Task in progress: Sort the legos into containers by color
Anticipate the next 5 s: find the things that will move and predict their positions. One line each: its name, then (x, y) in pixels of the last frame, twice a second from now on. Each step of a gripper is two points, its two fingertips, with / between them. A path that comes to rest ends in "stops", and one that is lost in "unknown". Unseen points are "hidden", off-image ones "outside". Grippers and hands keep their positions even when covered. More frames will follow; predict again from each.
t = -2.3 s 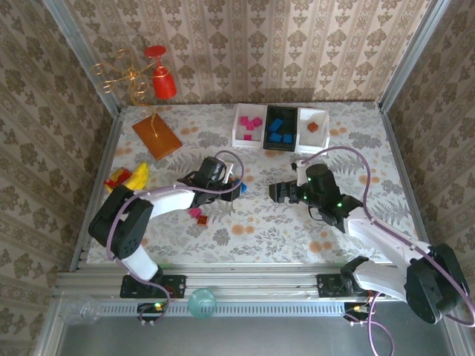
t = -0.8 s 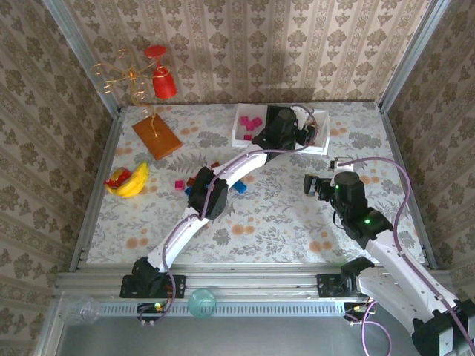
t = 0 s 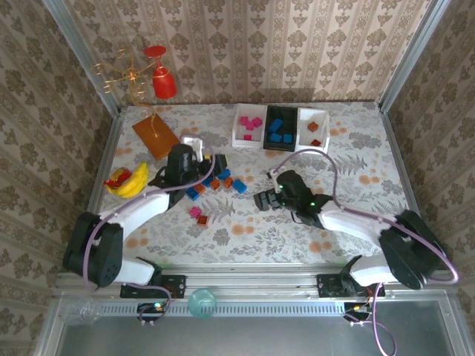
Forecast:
blue lego brick: (240, 186) (240, 186) hidden hidden hidden hidden (288, 123) stops
brown lego brick: (215, 184) (215, 184) (215, 184) (215, 184) (215, 184) (215, 184) (215, 184) (215, 184) (218, 183) (224, 182) (224, 182)
brown lego brick: (199, 188) hidden hidden hidden (199, 188) (199, 188) (199, 188) (202, 190) (211, 194) (219, 199) (219, 199)
brown lego brick: hidden hidden (191, 182) (191, 182) (191, 182) (191, 182) (191, 182) (195, 183) (207, 186) (218, 189) (218, 189)
robot's left gripper: (210, 157)/(225, 157) (186, 186)/(203, 184) (185, 189)/(202, 187) (184, 188)/(201, 186) (180, 190)/(198, 188) (169, 191)/(186, 184) (172, 184)/(184, 180) (177, 184)/(185, 182) (195, 182)/(202, 182) (224, 161)/(231, 162) (243, 125)/(251, 126)
robot's right gripper: (259, 195)/(281, 185) (233, 192)/(248, 182) (239, 187)/(245, 183) (276, 137)/(283, 137) (276, 114)/(288, 115) (253, 138)/(274, 135) (263, 149)/(285, 146) (263, 150)/(285, 148) (265, 155)/(287, 153) (271, 157)/(293, 155) (277, 164)/(299, 162)

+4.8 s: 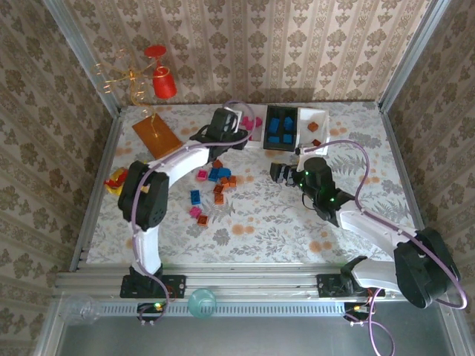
robot's left gripper: (237, 134)/(244, 136) (246, 117)/(256, 119) (228, 128)/(243, 133) (187, 184)/(204, 185) (186, 208)/(202, 208) (188, 209)/(201, 209) (184, 208)/(196, 208) (186, 210)/(196, 210) (187, 210)/(195, 211) (192, 186)/(199, 186) (227, 140)/(234, 141)
robot's right gripper: (275, 163)/(297, 161) (279, 165)/(301, 163) (275, 169)/(298, 166) (255, 191)/(276, 181) (252, 198)/(273, 188) (253, 199)/(273, 189) (253, 199)/(274, 189) (253, 199)/(274, 189) (254, 199)/(274, 189) (252, 198)/(273, 186) (264, 181)/(289, 170)

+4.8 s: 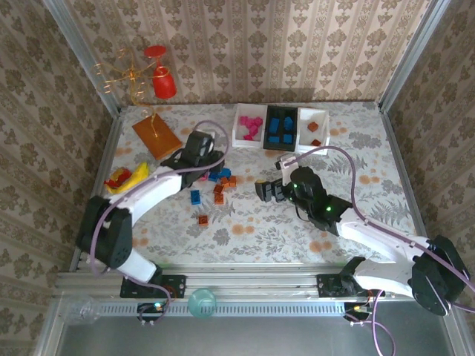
pink lego brick: (202, 175) (202, 175) (202, 175) (202, 175) hidden hidden hidden hidden hidden (250, 124) (250, 124)
robot's left gripper: (213, 157)/(220, 157) (241, 125)/(248, 126) (230, 128)/(245, 131) (188, 164)/(204, 164) (195, 167)/(209, 167) (195, 174)/(206, 174) (204, 164)/(212, 165) (236, 127)/(243, 128) (244, 118)/(257, 120) (217, 146)/(234, 149) (188, 172)/(205, 172)
robot's right gripper: (259, 181)/(283, 171) (266, 181)/(291, 170) (266, 181)/(292, 170) (256, 193)/(278, 179) (251, 196)/(272, 182) (251, 196)/(271, 182) (251, 195)/(272, 181) (265, 181)/(290, 169) (270, 177)/(297, 166) (263, 187)/(288, 177) (235, 190)/(253, 181)

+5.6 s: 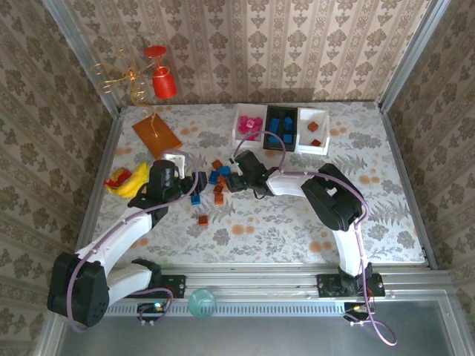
brown lego brick: (219, 199) (219, 199) (219, 199) (219, 199) (219, 199) (219, 199) hidden (234, 200) (234, 200) hidden hidden
robot's left gripper: (187, 174)/(204, 174) (187, 174)/(204, 174) (198, 176)/(214, 177) (214, 176)/(229, 179) (208, 174)/(224, 178) (189, 188)/(205, 188) (210, 198)/(224, 200) (222, 193)/(234, 194) (193, 183)/(206, 182) (186, 188)/(200, 186) (190, 190)/(204, 189)
robot's right gripper: (231, 181)/(245, 175) (233, 176)/(242, 173) (260, 166)/(268, 164) (309, 129)/(318, 132) (300, 126)/(314, 130) (235, 179)/(252, 172) (256, 188)/(275, 182) (267, 190)/(286, 185) (232, 205)/(248, 195) (229, 201)/(237, 194) (245, 190)/(252, 186)

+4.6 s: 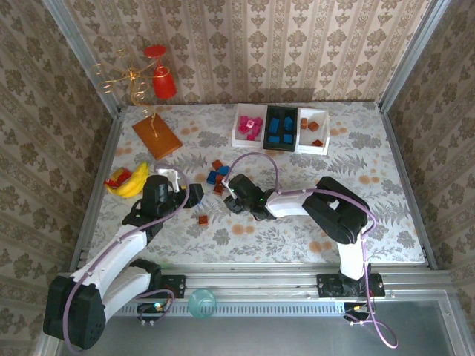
robot's left gripper: (186, 188)/(201, 186) (194, 188)/(208, 188) (211, 176)/(226, 178) (212, 177)/(227, 181) (211, 174)/(226, 178) (207, 173)/(224, 177) (179, 178)/(195, 175) (174, 178)/(190, 174) (176, 179)/(192, 176) (203, 179)/(217, 181) (237, 186)/(251, 195)
robot's right gripper: (230, 199)/(237, 194) (253, 180)/(260, 177) (299, 147)/(306, 148) (304, 132)/(312, 133) (310, 120)/(318, 122) (305, 125)/(320, 129) (234, 181)/(252, 171) (205, 229)/(214, 211) (200, 222)/(203, 215) (256, 176)/(262, 173) (311, 129)/(319, 130)

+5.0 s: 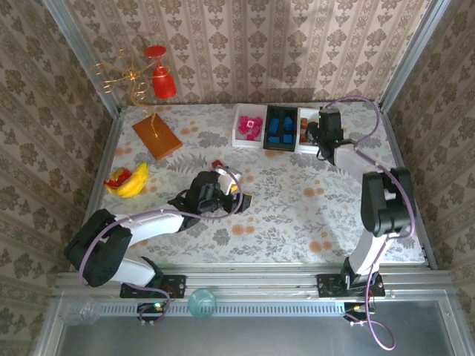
brown lego brick: hidden hidden (218, 189) (218, 189) (218, 192) (249, 175) hidden hidden hidden (307, 129) (307, 129)
robot's left gripper: (238, 186)/(251, 196) (230, 180)/(246, 190) (178, 175)/(196, 174) (175, 174)/(192, 172) (176, 175)/(193, 173) (195, 175)/(211, 176) (242, 184)/(255, 194) (245, 171)/(261, 182) (188, 167)/(207, 169) (169, 173)/(187, 172) (170, 174)/(188, 172)
robot's right gripper: (312, 128)/(319, 130) (308, 126)/(324, 128) (234, 186)/(249, 176) (215, 195)/(227, 184) (214, 195)/(220, 190) (241, 187)/(247, 184) (308, 134)/(315, 135) (309, 127)/(322, 130) (255, 156)/(272, 150) (218, 182)/(229, 174) (216, 182)/(226, 176)

